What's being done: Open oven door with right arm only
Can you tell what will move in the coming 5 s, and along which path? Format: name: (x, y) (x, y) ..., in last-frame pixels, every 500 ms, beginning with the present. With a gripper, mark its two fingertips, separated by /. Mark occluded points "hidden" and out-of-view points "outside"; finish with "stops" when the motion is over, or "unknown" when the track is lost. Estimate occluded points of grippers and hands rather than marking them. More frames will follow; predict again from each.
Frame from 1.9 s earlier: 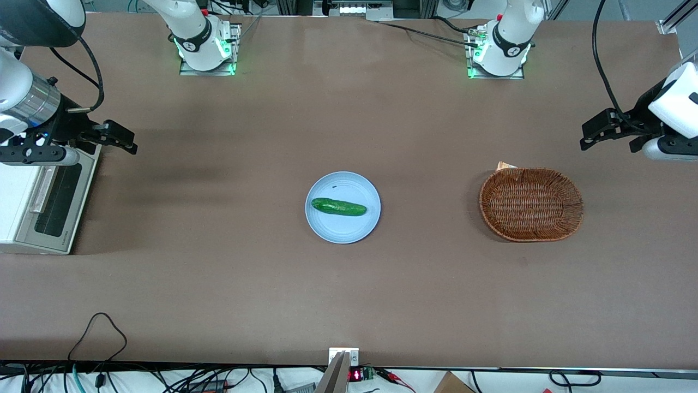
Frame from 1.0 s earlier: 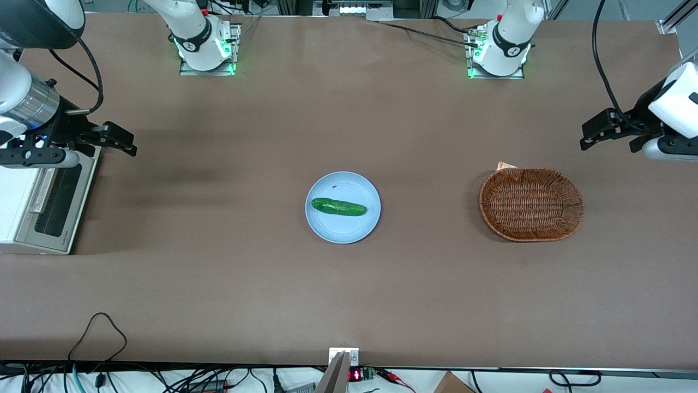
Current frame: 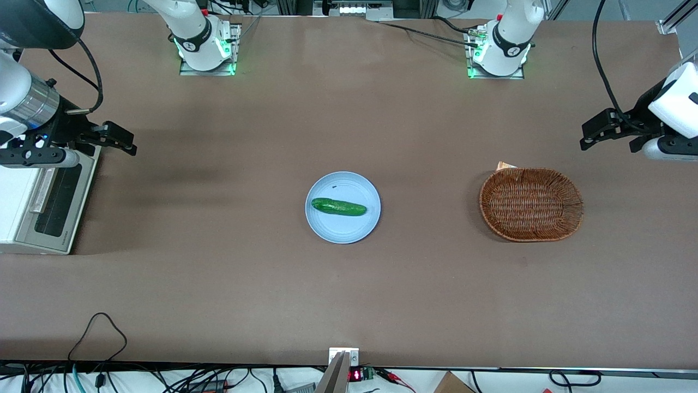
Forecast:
gripper: (95, 153)/(133, 152) (98, 153)/(132, 152) (112, 151)/(117, 151) (90, 144)/(90, 144) (75, 172)/(76, 172) (67, 190)/(67, 191) (45, 193)/(45, 193) (41, 190)/(41, 190) (41, 188)/(42, 188) (44, 189)/(44, 189) (51, 190)/(52, 190)

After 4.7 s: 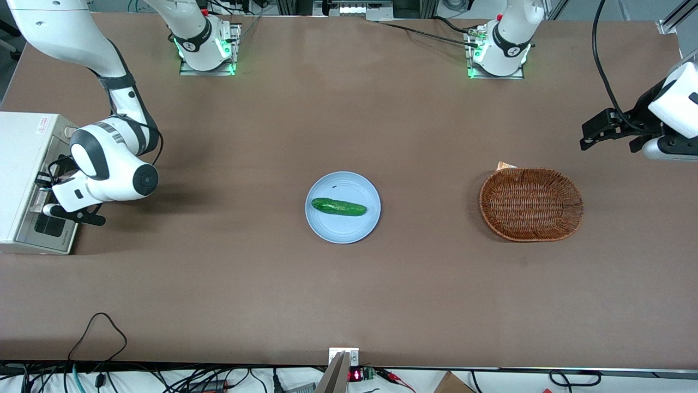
toaster oven door: (59, 198) (71, 199) (83, 199) (90, 201) (95, 203) (98, 204) (101, 205) stops
gripper: (44, 189)/(45, 189) (63, 192)/(64, 193) (97, 200)/(97, 200) (110, 203)/(111, 203) (120, 206)/(120, 206) (130, 207)/(130, 207) (132, 208)/(132, 208) (135, 207)/(136, 207) (144, 207)/(145, 207) (139, 195)/(164, 198) (129, 170)/(166, 176)

